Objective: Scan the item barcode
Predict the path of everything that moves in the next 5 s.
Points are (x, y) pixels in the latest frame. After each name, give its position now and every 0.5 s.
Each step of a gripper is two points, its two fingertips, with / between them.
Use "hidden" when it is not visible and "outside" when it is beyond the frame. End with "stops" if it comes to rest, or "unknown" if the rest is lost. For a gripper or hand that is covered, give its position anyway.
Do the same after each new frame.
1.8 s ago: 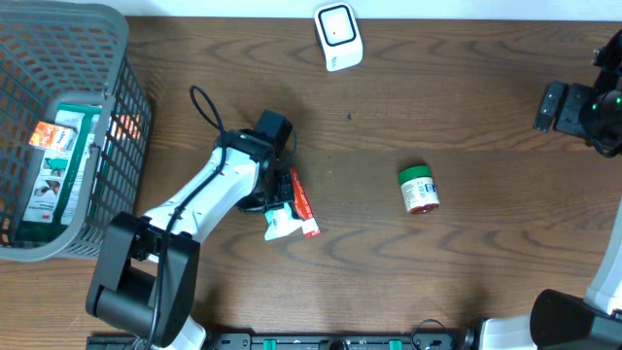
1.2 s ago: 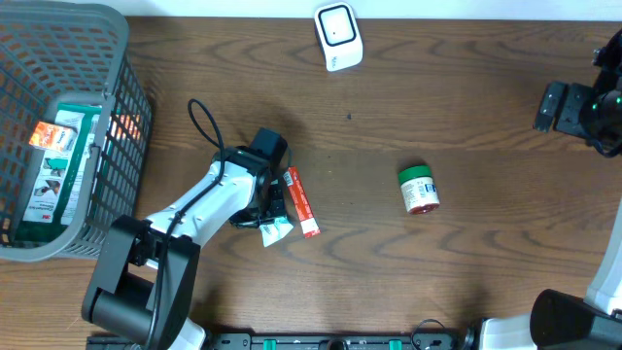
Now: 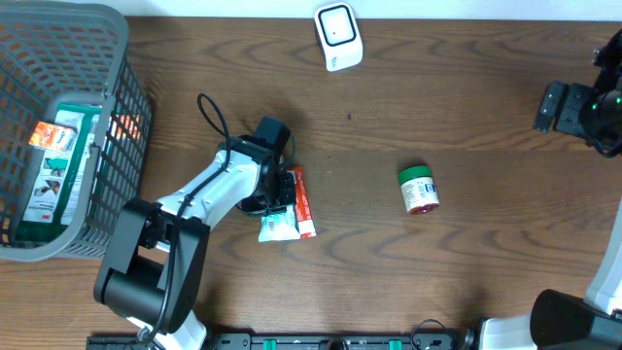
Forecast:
robot's left gripper: (281, 210)/(283, 210) (277, 186)/(279, 186) (263, 203)/(265, 203) (252, 203)/(254, 203) (263, 196)/(265, 196) (275, 233)/(277, 233) (277, 205)/(279, 205) (148, 99)/(171, 91) (15, 104)/(41, 70) (43, 131)/(64, 103) (62, 146)/(75, 130)

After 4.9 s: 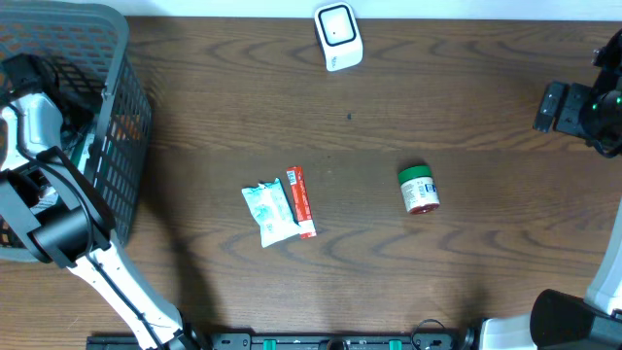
small orange tissue pack: hidden hidden (191, 100) (232, 129) (300, 177) (341, 206) hidden (341, 206) stops
robot's left gripper: (59, 153)/(80, 126) (31, 122)/(39, 110) (118, 110)/(127, 100) (300, 162)/(310, 161) (337, 205)/(356, 210) (329, 193)/(351, 199) (351, 206)/(363, 214) (189, 35)/(227, 30) (23, 82)/(45, 56) (99, 126)/(110, 103) (114, 133)/(123, 111)

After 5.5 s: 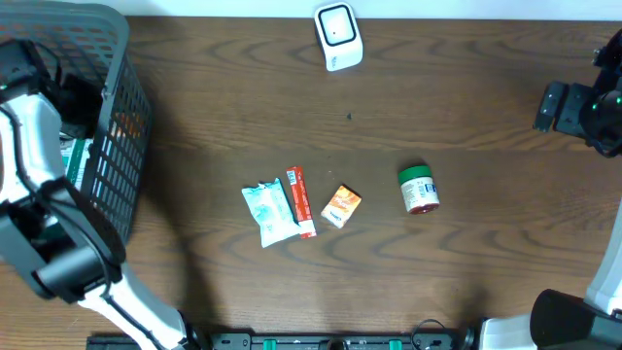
small orange tissue pack: (123, 127) (123, 127) (121, 129) (131, 132) (193, 142) (255, 152) (307, 160) (318, 159) (325, 160) (326, 164) (327, 166)
robot's left gripper: (101, 119)/(110, 95) (118, 140)/(128, 117) (129, 136)/(132, 127) (75, 122)/(75, 120) (63, 119)/(64, 117) (222, 148)/(225, 147) (307, 164)/(308, 165) (320, 162)/(321, 163) (320, 162)/(321, 164) (323, 167)/(325, 172) (325, 165)/(331, 175)

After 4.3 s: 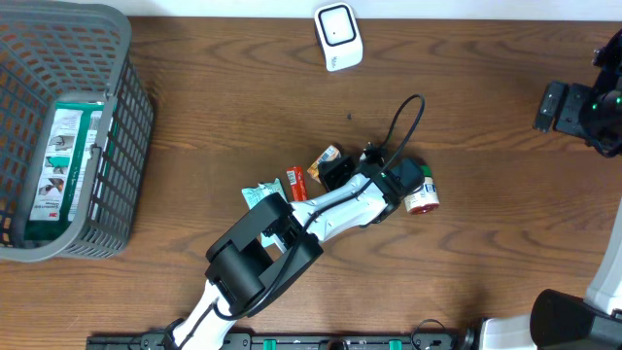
flat green 3M package: (65, 170) (65, 170) (65, 170) (65, 170) (65, 170) (65, 170) (65, 170) (65, 170) (64, 171) (51, 164) (36, 156)
robot's left gripper: (321, 164)/(323, 168) (323, 169)/(327, 176) (330, 137)/(347, 153) (273, 123)/(295, 131) (35, 82)/(81, 57) outside/(52, 98) (48, 145)/(96, 128) (76, 163)/(119, 149) (70, 170)/(98, 158) (79, 167)/(80, 166) outside

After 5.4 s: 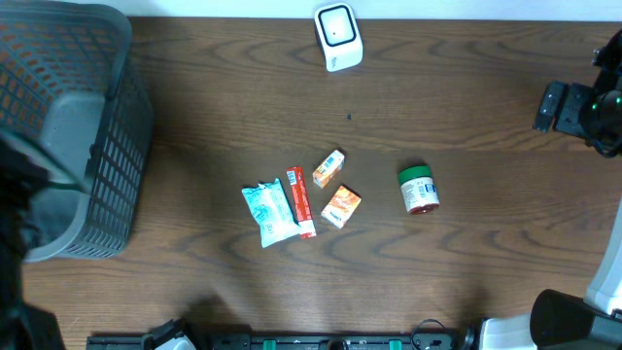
light teal wipes packet: (271, 213) (271, 213) (271, 213) (271, 213) (287, 210) (295, 207) (301, 205) (308, 202) stops
red stick sachet: (301, 201) (301, 201) (301, 201) (301, 201) (307, 199) (313, 197) (318, 196) (324, 194) stops
small orange tissue pack: (341, 206) (341, 206) (341, 206) (341, 206) (341, 206) (345, 205) (349, 203) stops
flat green 3M package: (37, 165) (99, 181) (162, 198) (224, 214) (242, 207) (247, 204) (248, 201) stops
robot's left gripper: outside (179, 152)/(180, 151) (220, 185)/(221, 184) (236, 198)/(237, 197) (254, 194)/(255, 193) (277, 183)/(278, 183) (263, 169)/(292, 157) (208, 136)/(243, 125) (193, 139)/(235, 128) stops

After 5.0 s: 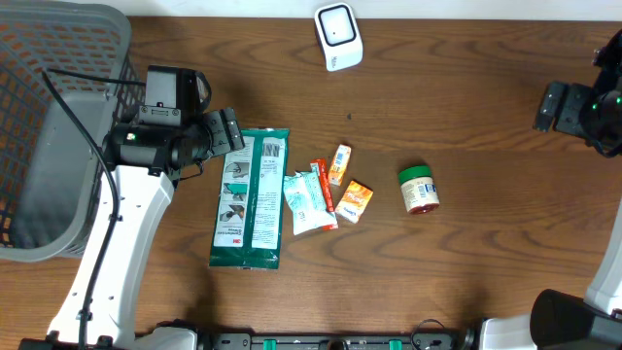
robot's right gripper: (540, 116)/(601, 135) (540, 116)/(601, 135) (540, 116)/(601, 135) (538, 113)/(598, 132) (535, 111)/(595, 130) (543, 106)/(543, 106) (446, 120)/(450, 121) (331, 151)/(356, 149) (318, 165)/(349, 163) (324, 165)/(351, 165) (336, 164)/(352, 165)

